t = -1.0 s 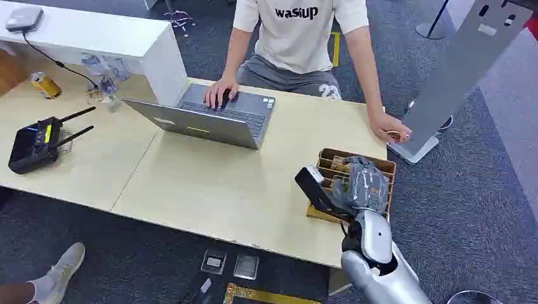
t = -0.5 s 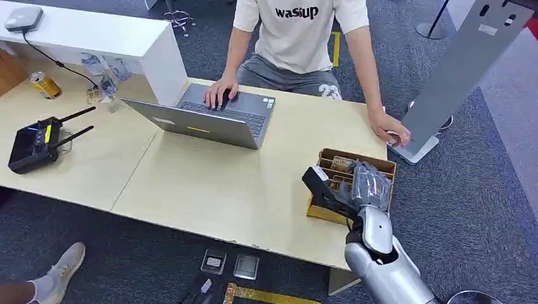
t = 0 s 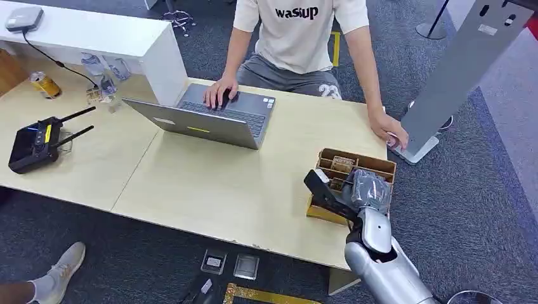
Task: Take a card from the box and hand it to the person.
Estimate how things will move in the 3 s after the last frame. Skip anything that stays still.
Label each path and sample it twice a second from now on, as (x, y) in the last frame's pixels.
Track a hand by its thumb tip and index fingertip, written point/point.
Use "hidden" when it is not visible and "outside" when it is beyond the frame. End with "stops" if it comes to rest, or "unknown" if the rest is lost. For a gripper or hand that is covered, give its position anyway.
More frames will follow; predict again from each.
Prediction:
yellow card in clear sleeve: (340, 185) (339, 183) (342, 178) (356, 159) (376, 129) (398, 121) (401, 128)
small patterned card: (392, 140) (392, 140) (392, 139) hidden hidden (381, 113) (372, 118)
five-fingered robot hand: (346, 186)/(349, 179) (345, 185)/(348, 178) (349, 181)/(352, 173) (366, 163)/(368, 153) (391, 136)/(393, 125) (413, 127)/(416, 118) (414, 134)/(417, 124)
human hand on the right: (393, 143)/(404, 149) (393, 143)/(403, 149) (393, 143)/(403, 147) (386, 139)/(397, 142) (376, 132)/(388, 134) (372, 111)/(393, 112) (370, 120)/(393, 124)

